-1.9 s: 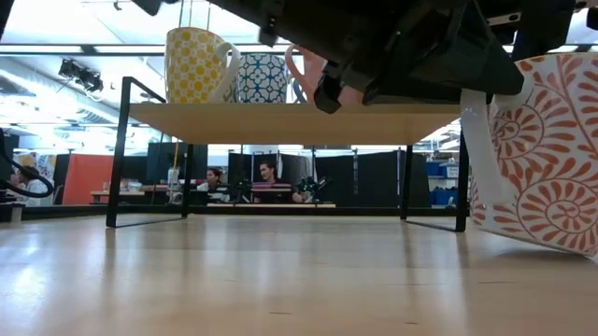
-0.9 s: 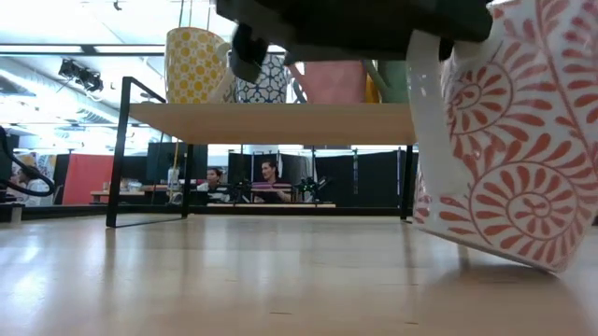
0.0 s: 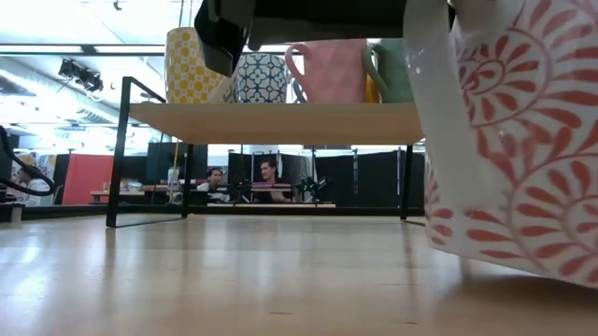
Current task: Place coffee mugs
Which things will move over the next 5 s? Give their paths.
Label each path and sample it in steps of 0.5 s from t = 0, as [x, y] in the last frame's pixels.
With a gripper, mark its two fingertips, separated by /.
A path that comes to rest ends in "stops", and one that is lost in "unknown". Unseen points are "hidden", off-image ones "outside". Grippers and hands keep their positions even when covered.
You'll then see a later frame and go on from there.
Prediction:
white mug with orange floral pattern: [537, 112] [549, 124] [556, 131] [556, 131] [556, 131] [556, 131] [546, 135] [529, 138] [451, 82] [344, 34] [265, 17]
robot's left gripper: [455, 19]/outside [452, 26]/outside outside outside outside outside [540, 47]/[589, 6] [545, 54]/[564, 39] [518, 7]/[520, 4] outside outside

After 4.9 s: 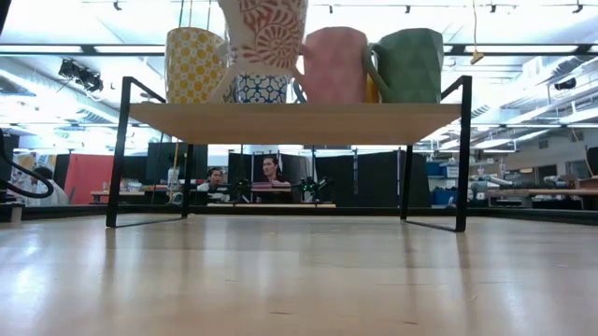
white mug with orange floral pattern: [264, 19] [266, 9] [270, 4] [270, 11] [269, 19] [270, 26] [272, 35] [275, 44] [274, 47] [272, 45] [269, 44]
robot's left gripper: outside outside outside outside outside outside [280, 14]/[281, 13] [284, 16]/[284, 15] [278, 19]/[278, 18] [278, 20]/[278, 20] [278, 15]/[278, 14]

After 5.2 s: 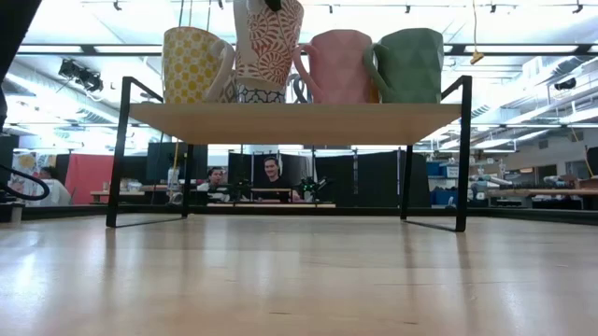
white mug with orange floral pattern: [268, 43] [271, 46] [274, 49] [273, 53] [272, 57] [273, 61] stops
robot's left gripper: [276, 12]/[276, 12] [275, 7]/[275, 6] [282, 16]/[282, 15] [282, 28]/[283, 27] [284, 32]/[284, 30] [284, 37]/[284, 36] [284, 39]/[285, 35] [281, 30]/[282, 26] outside outside outside

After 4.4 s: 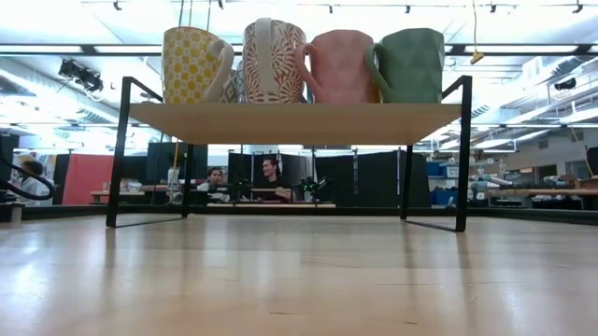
robot's left gripper: outside outside outside outside [134, 34]/[126, 28] [150, 68]/[144, 64] [156, 75]/[151, 72] stops
robot's right gripper: outside outside outside outside outside outside outside outside outside [487, 3]/[482, 12] [467, 37]/[464, 43]

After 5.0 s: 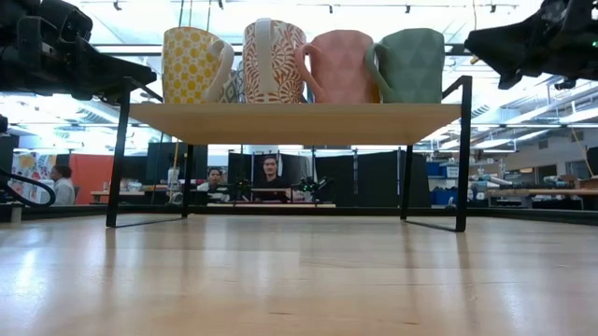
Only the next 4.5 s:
robot's right gripper: [467, 37]/[464, 43] [467, 64]/[461, 71] [464, 92]/[459, 98] stops

